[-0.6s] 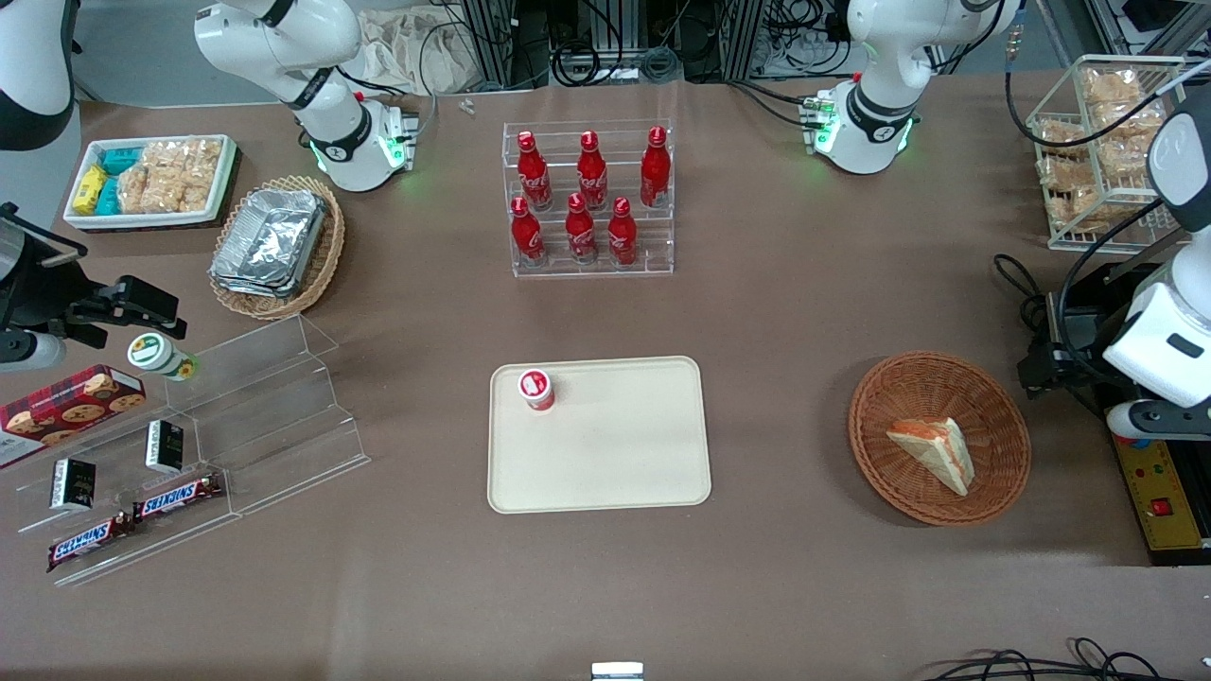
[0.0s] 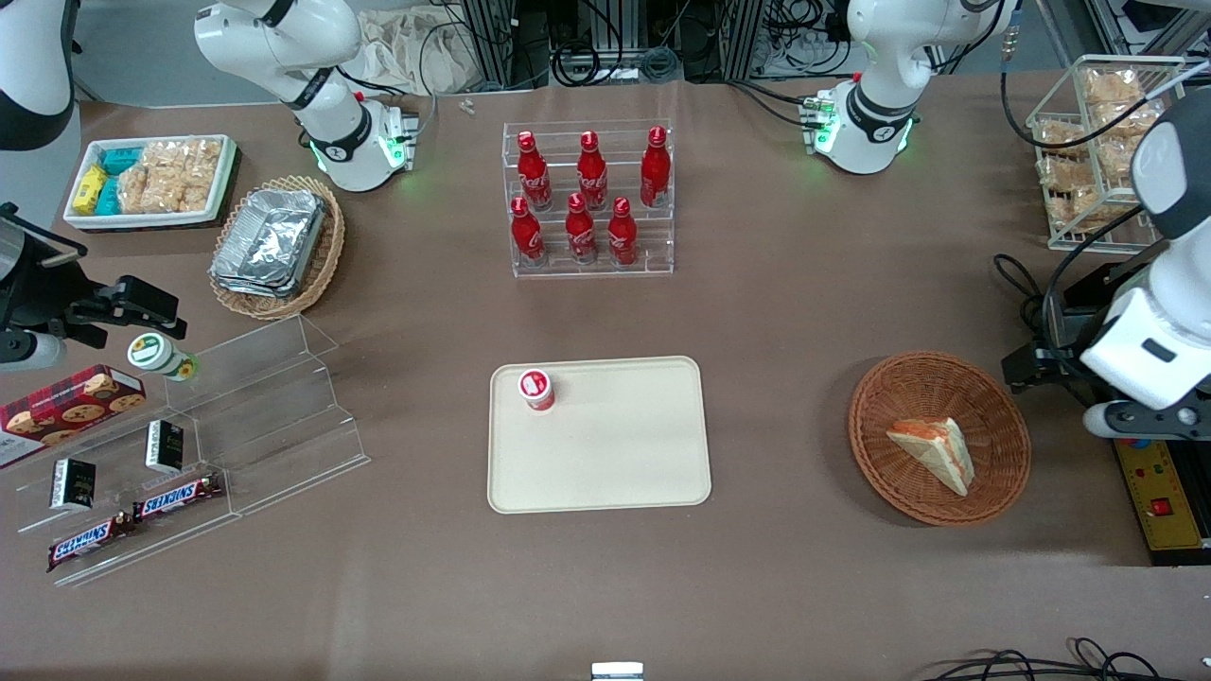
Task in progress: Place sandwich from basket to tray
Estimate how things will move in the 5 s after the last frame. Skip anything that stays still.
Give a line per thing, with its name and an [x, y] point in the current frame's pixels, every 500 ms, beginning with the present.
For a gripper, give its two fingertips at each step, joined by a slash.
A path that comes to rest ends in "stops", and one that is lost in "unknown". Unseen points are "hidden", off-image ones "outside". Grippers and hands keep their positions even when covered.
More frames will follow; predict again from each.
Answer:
triangular wrapped sandwich: [937, 452] [937, 452] [937, 452] [937, 452] [937, 452] [937, 452] [937, 452] [948, 450] [975, 420] [955, 389] [889, 372]
gripper: [1014, 391]/[1097, 392] [964, 394]/[1036, 395] [938, 409]/[1000, 409] [924, 430]/[978, 418] [913, 443]/[963, 428] [925, 445]/[970, 430] [938, 444]/[960, 436] [952, 444]/[957, 442] [997, 415]/[1004, 412] [972, 381]/[980, 379] [898, 365]/[905, 364]

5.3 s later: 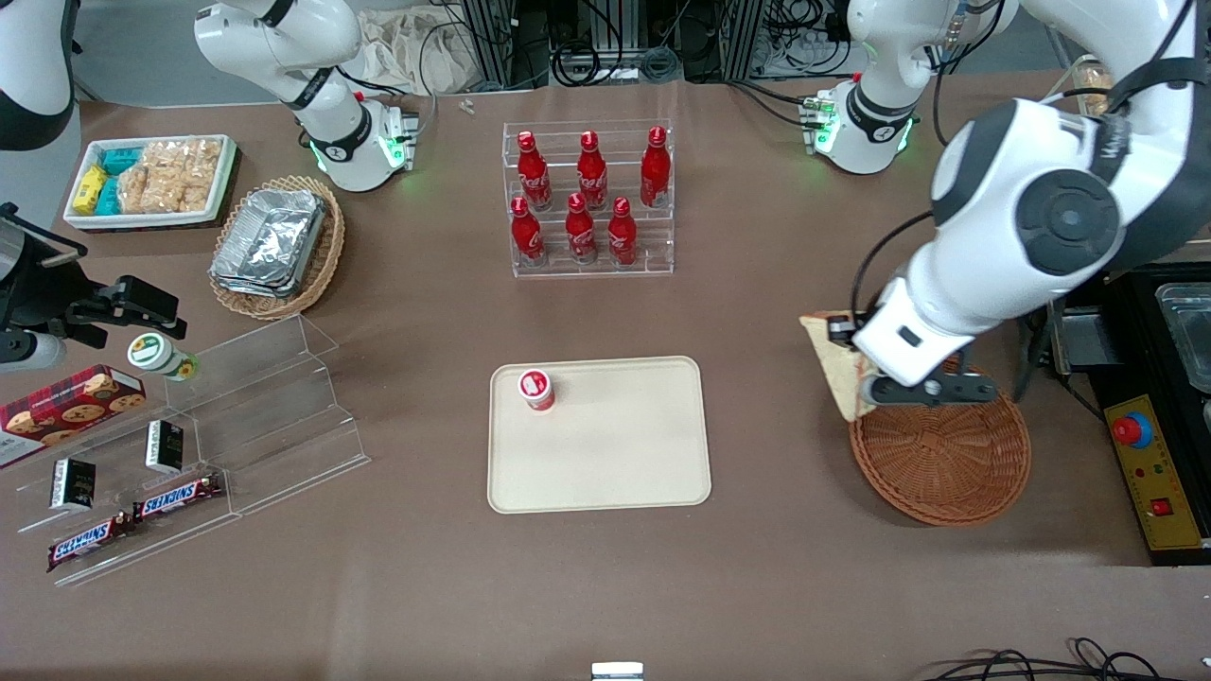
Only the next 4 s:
triangular wrapped sandwich: [844, 361] [763, 387] [705, 409] [675, 427] [664, 433] stops
gripper: [850, 350]/[857, 350] [757, 357]/[764, 358] [696, 389]/[702, 390] [669, 416]/[674, 417] [660, 418]/[684, 421] [728, 412]/[787, 412] [835, 400]/[900, 388] [926, 387]/[996, 376] [980, 377]/[1053, 376]

